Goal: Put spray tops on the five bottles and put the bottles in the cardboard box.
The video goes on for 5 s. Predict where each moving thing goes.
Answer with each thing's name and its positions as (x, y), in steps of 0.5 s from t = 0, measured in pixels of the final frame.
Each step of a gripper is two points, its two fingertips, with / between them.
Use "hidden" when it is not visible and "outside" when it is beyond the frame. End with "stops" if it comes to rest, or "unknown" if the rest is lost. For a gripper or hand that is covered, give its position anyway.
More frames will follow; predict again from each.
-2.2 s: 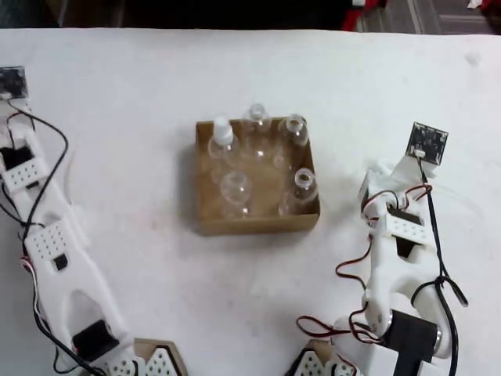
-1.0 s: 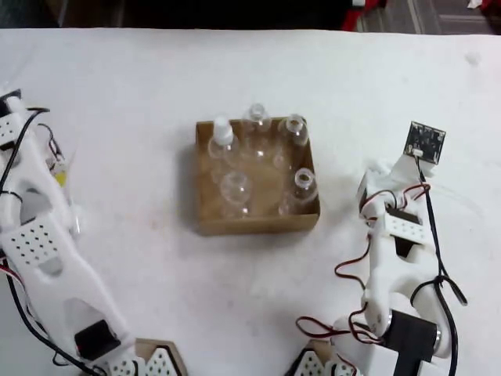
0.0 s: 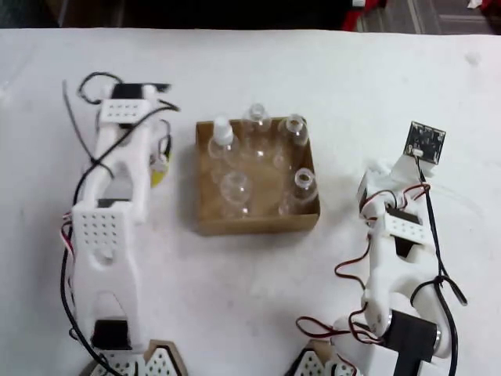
white spray top: hidden hidden hidden hidden hidden (107, 222) (101, 222) (94, 222) (88, 215) (87, 175) (86, 135)
left gripper: (137, 188)/(153, 186) (134, 208)/(150, 211) (80, 215)/(97, 216) (76, 224)/(95, 210) (88, 235)/(108, 204) (100, 246)/(120, 198) (96, 243)/(113, 202) (88, 237)/(100, 208) (80, 220)/(89, 202) (70, 160)/(87, 148) (61, 99)/(85, 94)

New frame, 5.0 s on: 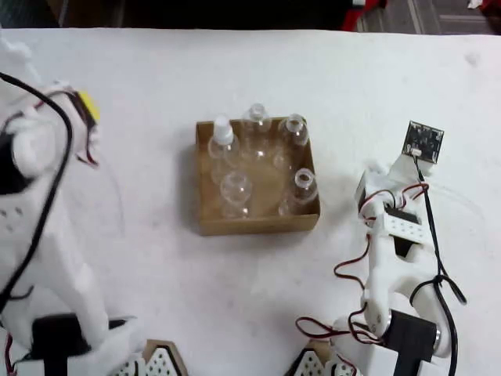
white spray top: (86, 135) (102, 143) (156, 105) (226, 63) (253, 63) (259, 75) (260, 83) (260, 87) (257, 88) (258, 96) (257, 101)
left gripper: (61, 99)/(85, 94) (80, 124)/(109, 116) (136, 87)/(170, 85) (211, 41)/(242, 43) (242, 40)/(268, 43) (249, 50)/(272, 55) (252, 60)/(273, 65) (251, 65)/(272, 70) (249, 66)/(270, 71) (252, 72)/(273, 77) (253, 74)/(274, 78)

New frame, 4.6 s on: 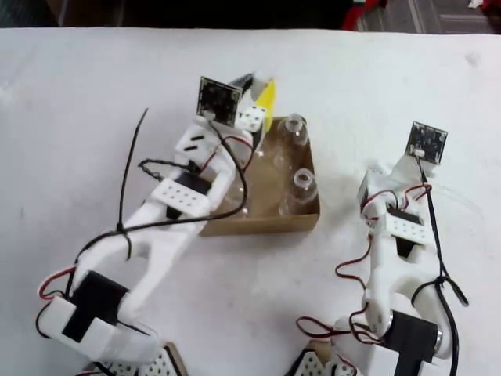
white spray top: (258, 97) (257, 102) (258, 106) stops
left gripper: (252, 74)/(273, 78) (254, 74)/(275, 78) (235, 56)/(258, 61) (209, 70)/(232, 75) (172, 132)/(192, 134) (136, 195)/(152, 193) (118, 234)/(131, 231) (127, 238)/(139, 236) (136, 242)/(147, 241) (141, 244)/(152, 244) (141, 244)/(152, 244)
right gripper: (374, 166)/(384, 167) (373, 165)/(383, 166) (373, 165)/(383, 166) (373, 165)/(382, 166) (371, 165)/(381, 166) (370, 165)/(379, 166) (369, 167)/(378, 168) (369, 172)/(378, 173) (369, 177)/(378, 177) stops

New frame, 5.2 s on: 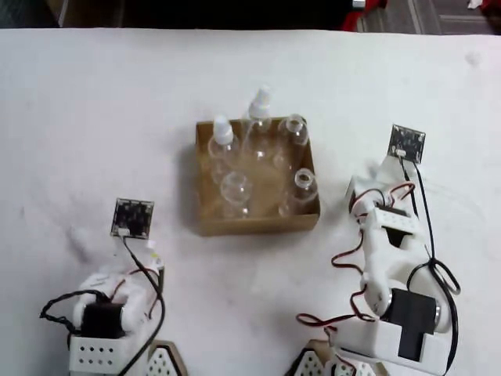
left gripper: (141, 244)/(152, 244) (141, 244)/(152, 244) (141, 244)/(152, 244) (141, 244)/(152, 244) (141, 244)/(152, 244) (141, 244)/(152, 244) (120, 226)/(130, 227) (85, 194)/(93, 199) (54, 187)/(58, 196) (44, 210)/(42, 229) (59, 221)/(56, 249)
right gripper: (369, 179)/(378, 180) (373, 187)/(383, 188) (373, 187)/(383, 188) (373, 188)/(382, 189) stops

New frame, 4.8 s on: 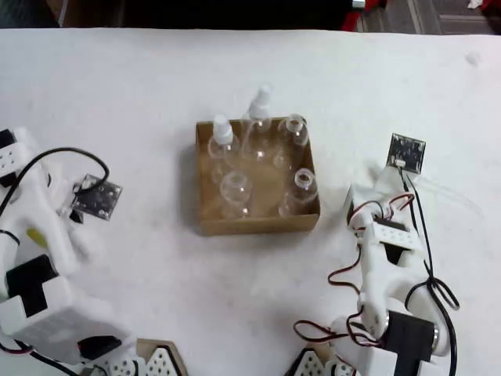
white spray top: (80, 237) (80, 237) (82, 236) (85, 235) hidden hidden (175, 121) (184, 117) (200, 109) (214, 103) (218, 101)
left gripper: (55, 219)/(45, 246) (66, 223)/(71, 254) (78, 228)/(90, 255) (100, 214)/(108, 231) (129, 166)/(138, 180) (132, 114)/(158, 113) (151, 102)/(182, 100) (168, 92)/(199, 91) (183, 85)/(213, 84) (197, 78)/(226, 79) (203, 77)/(230, 77)

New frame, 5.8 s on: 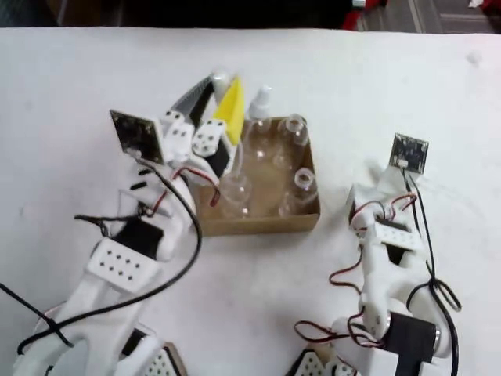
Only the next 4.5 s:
white spray top: (225, 97) (227, 114) (231, 138) (230, 156) (229, 167) (229, 172) (229, 172) (229, 184) (228, 187) (228, 188)
left gripper: (212, 75)/(238, 75) (215, 94)/(241, 95) (222, 118)/(247, 122) (219, 138)/(244, 144) (219, 150)/(243, 157) (220, 157)/(243, 162) (220, 158)/(243, 163) (226, 160)/(252, 171) (225, 157)/(257, 170) (192, 104)/(227, 109)

